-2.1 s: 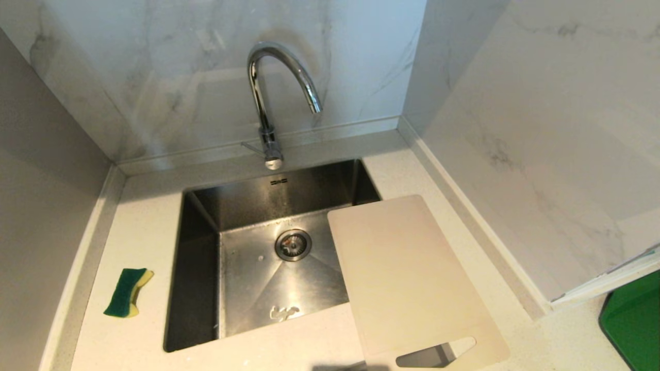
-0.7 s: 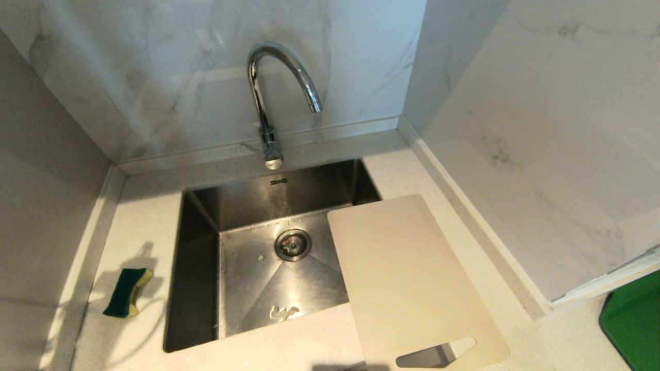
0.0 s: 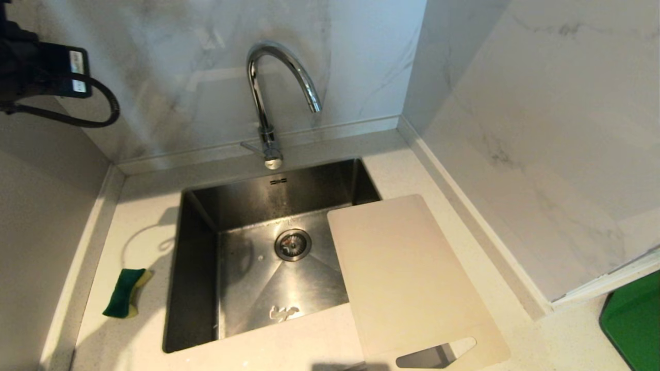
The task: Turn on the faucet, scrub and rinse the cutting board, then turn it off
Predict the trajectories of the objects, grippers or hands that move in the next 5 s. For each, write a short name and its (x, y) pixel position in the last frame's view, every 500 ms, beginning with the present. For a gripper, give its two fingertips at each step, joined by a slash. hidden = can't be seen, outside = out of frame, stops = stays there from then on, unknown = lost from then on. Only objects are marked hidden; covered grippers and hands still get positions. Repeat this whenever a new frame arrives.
robot's left gripper: (63, 66)/(65, 66) (166, 91)/(167, 91) (192, 112)/(210, 108) (201, 139)/(235, 126) (214, 150)/(250, 131) (226, 159)/(262, 139) (222, 160)/(260, 141) (221, 168)/(259, 151) (207, 162)/(245, 143) (203, 160)/(242, 140) (211, 168)/(248, 146)

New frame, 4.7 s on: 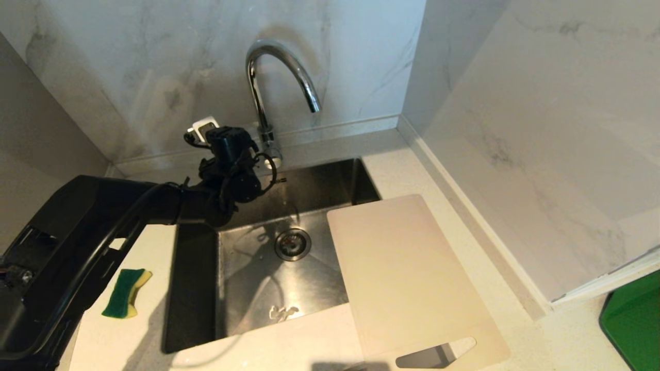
robot's left gripper: (206, 159)/(244, 139) (214, 172)/(249, 149) (215, 173)/(247, 148) (212, 184)/(243, 154) (210, 186)/(241, 156) (202, 153)/(236, 120) (149, 96)/(199, 65) (138, 136)/(168, 125) (80, 162)/(81, 161) (86, 244)/(87, 244) (84, 302)/(108, 294)

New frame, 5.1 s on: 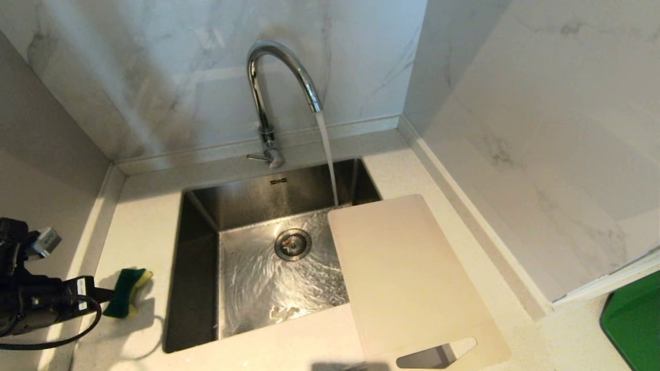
green and yellow sponge: (127, 293) (127, 293) (127, 293) (126, 293) (89, 265) (49, 235) hidden hidden hidden hidden hidden
robot's left gripper: (84, 306)/(113, 297) (86, 308)/(131, 293) (92, 304)/(141, 286) (107, 303)/(134, 293) (114, 285)/(116, 285) (80, 250)/(81, 249) outside outside outside outside outside

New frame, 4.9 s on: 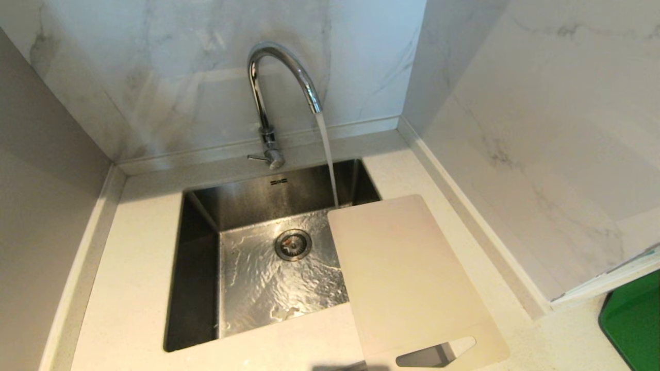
robot's right gripper: outside outside outside outside outside (602, 330)/(603, 329) outside outside outside outside outside

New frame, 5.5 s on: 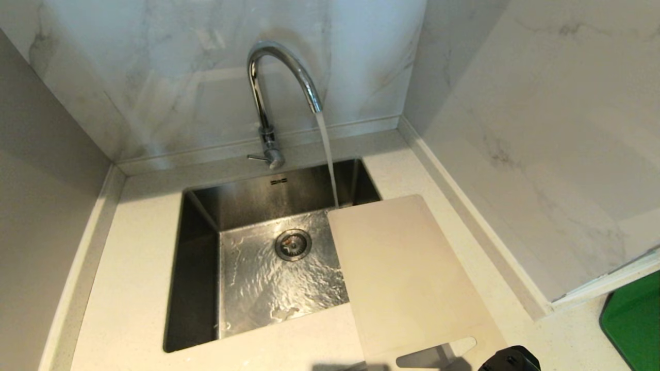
robot's right gripper: outside outside/(446, 361) outside/(443, 365) outside outside outside outside/(435, 370) outside/(437, 370) outside outside outside

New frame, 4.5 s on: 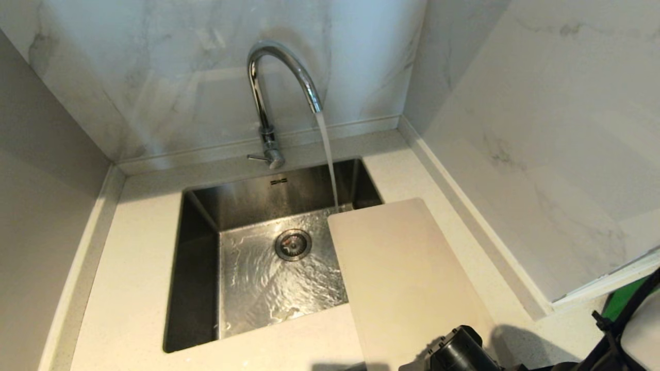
beige cutting board: (407, 292) (407, 293) (407, 293) (407, 293) (406, 294) (409, 300) (408, 306) (415, 308) (425, 308) (439, 305) (452, 301)
robot's right gripper: outside outside outside outside outside outside outside outside outside outside outside/(476, 366)

